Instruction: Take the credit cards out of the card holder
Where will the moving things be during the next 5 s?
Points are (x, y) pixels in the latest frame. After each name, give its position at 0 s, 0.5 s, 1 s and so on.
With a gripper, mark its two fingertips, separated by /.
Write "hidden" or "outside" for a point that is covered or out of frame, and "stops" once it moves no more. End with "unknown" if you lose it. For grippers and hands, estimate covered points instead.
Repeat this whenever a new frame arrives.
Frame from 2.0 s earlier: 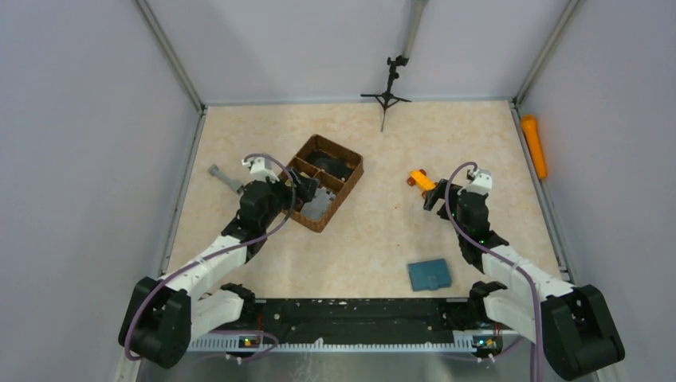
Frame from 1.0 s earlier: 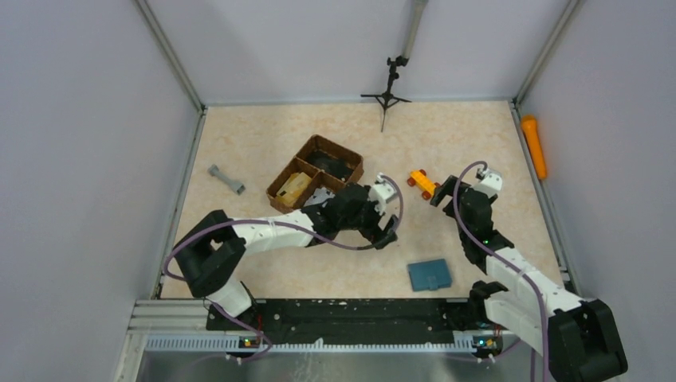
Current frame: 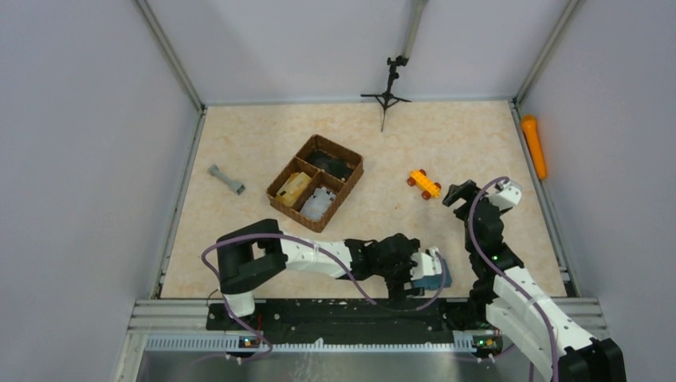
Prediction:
blue card holder: (429, 274) (431, 271) (434, 267) (435, 266) (438, 268) (444, 264) (442, 260) (441, 260) (441, 260) (429, 254) (404, 239)
robot's left gripper: (410, 263)/(412, 294) (421, 276)/(421, 277) (406, 245)/(407, 247) (412, 243)/(420, 273) (420, 254)/(426, 283) (422, 253)/(426, 274) (407, 243)/(407, 243) (395, 239)/(398, 243) (386, 222)/(390, 226) (375, 215)/(380, 219) (368, 208)/(374, 211)
robot's right gripper: (453, 186)/(476, 199) (451, 186)/(475, 199) (451, 187)/(474, 199) (452, 186)/(474, 198) (452, 186)/(474, 198) (452, 187)/(474, 199) (455, 186)/(477, 199) (452, 202)/(471, 218) (453, 232)/(473, 254) (434, 258)/(449, 275) (414, 240)/(414, 241)

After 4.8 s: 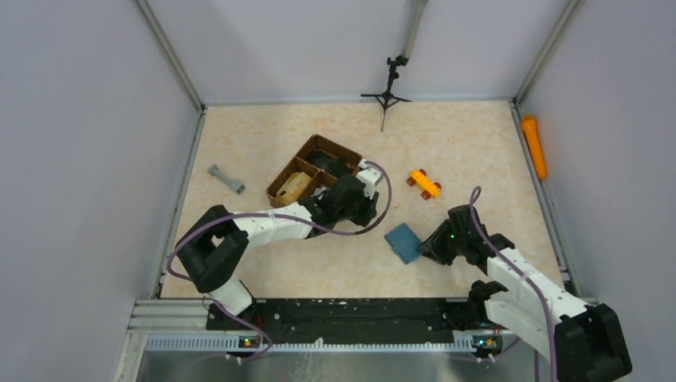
blue card holder: (405, 243) (403, 231) (411, 232) (418, 237) (416, 236) (407, 238) (405, 235) (410, 232) (405, 236) (402, 238) (398, 235)
robot's left gripper: (370, 210)/(375, 213) (364, 207)/(373, 212) (375, 214)/(383, 219) (379, 219)/(385, 222) (395, 238)/(395, 238) (394, 240)/(394, 240) (393, 239)/(393, 239) (376, 222)/(376, 222) (368, 216)/(368, 216) (373, 225)/(382, 228) (386, 236)/(395, 237)
robot's right gripper: (418, 248)/(422, 253) (411, 232)/(412, 232) (401, 212)/(402, 212) (410, 220)/(433, 224) (424, 230)/(444, 239) (410, 239)/(419, 243) (410, 236)/(411, 237) (415, 206)/(417, 206) (384, 224)/(404, 222) (402, 229)/(421, 231) (406, 245)/(415, 246)

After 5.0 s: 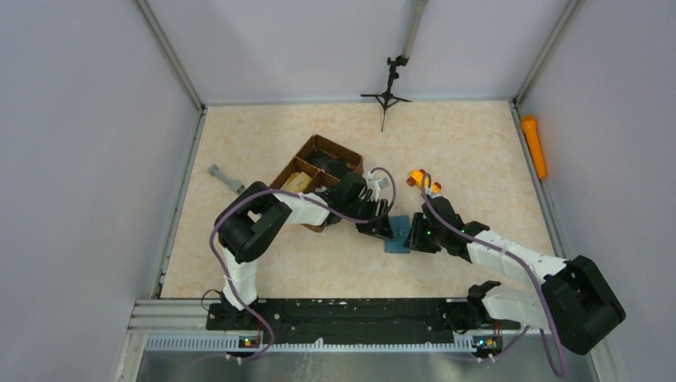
robot's left gripper: (387, 237)/(396, 238) (393, 235)/(393, 235) (394, 235)/(394, 235) (392, 234)/(392, 234) (391, 234)/(391, 234) (390, 234)/(390, 234) (390, 229)/(390, 229) (389, 229)/(389, 229) (390, 230)/(390, 230) (380, 227)/(390, 230) (375, 223)/(394, 230)
robot's right gripper: (404, 244)/(411, 245) (401, 246)/(411, 248) (399, 228)/(418, 230) (418, 231)/(433, 233) (397, 227)/(423, 229) (399, 231)/(417, 233) (420, 230)/(433, 233) (414, 231)/(433, 235) (409, 233)/(418, 235) (415, 227)/(416, 227) (403, 225)/(403, 226)

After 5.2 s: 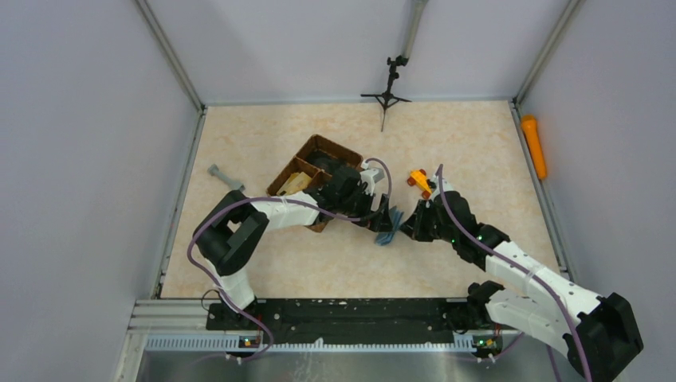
blue card holder: (389, 226) (393, 224) (395, 226) (396, 226) (397, 228) (398, 231) (396, 231) (395, 232) (395, 234) (398, 236) (399, 237)
robot's left gripper: (375, 223)/(394, 230) (382, 223)/(388, 225) (382, 224)/(388, 226) (386, 221)/(386, 221) (384, 224)/(384, 224) (381, 225)/(389, 226) (382, 228)/(387, 229) (388, 236)/(391, 237) stops
robot's right gripper: (401, 227)/(402, 227) (412, 232)/(413, 232) (417, 239)/(419, 239) (405, 237)/(430, 243) (407, 235)/(418, 241) (408, 234)/(409, 235) (407, 234)/(409, 235) (402, 234)/(404, 235) (408, 236)/(409, 237) stops

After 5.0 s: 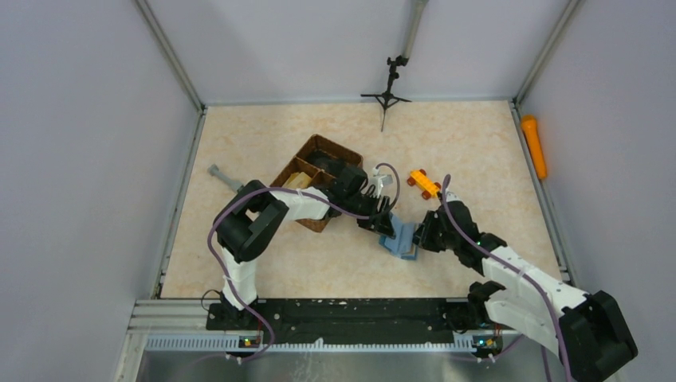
blue card holder: (399, 237) (402, 229) (407, 228) (402, 232) (399, 233) (396, 232) (392, 228) (391, 229) (397, 226) (402, 219) (404, 218)
silver card with black stripe: hidden hidden hidden (406, 232) (399, 233) (395, 232) (388, 228) (387, 228) (392, 224) (398, 218) (400, 217)
robot's left gripper: (388, 234)/(395, 236) (392, 229)/(396, 231) (390, 232)/(395, 234) (388, 234)/(395, 236) (388, 231)/(395, 231) (391, 232)/(391, 232) (384, 228)/(384, 228) (382, 229)/(382, 229) (388, 225)/(389, 225) (394, 218)/(394, 218) (394, 217)/(394, 217)
robot's right gripper: (410, 238)/(412, 239) (415, 231)/(416, 231) (416, 227)/(418, 228) (416, 231)/(418, 231) (412, 235)/(414, 235) (413, 233)/(415, 234) (418, 233)/(434, 237) (387, 237)/(393, 237) (401, 229)/(410, 231) (401, 225)/(408, 227) (401, 221)/(403, 222)

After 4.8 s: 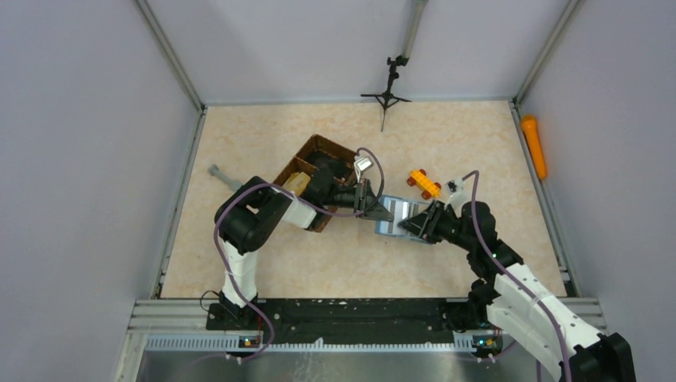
blue card holder: (404, 218) (405, 218) (407, 216) (408, 216) (407, 216) (398, 223) (379, 236) (350, 255) (322, 271) (311, 264) (311, 261)
silver card with black stripe: (399, 217) (400, 217) (403, 215) (405, 215) (412, 216) (419, 208) (402, 201) (370, 192) (338, 184) (322, 191) (315, 204)
robot's left gripper: (394, 218)/(394, 218) (394, 217)/(394, 217) (394, 217)/(394, 216) (394, 216)/(394, 216) (393, 216)/(393, 216) (387, 221)/(387, 221) (376, 223)/(376, 223) (340, 252)/(340, 252) (313, 273)/(313, 273) (303, 267)/(303, 267) (303, 263)/(303, 263)
robot's right gripper: (400, 223)/(403, 224) (403, 221)/(404, 221) (406, 220)/(406, 220) (409, 220)/(409, 220) (415, 222)/(415, 222) (427, 211)/(427, 211) (426, 196)/(426, 197) (393, 188)/(393, 188) (341, 189)/(342, 189) (324, 195)/(325, 195) (314, 194)/(322, 199)

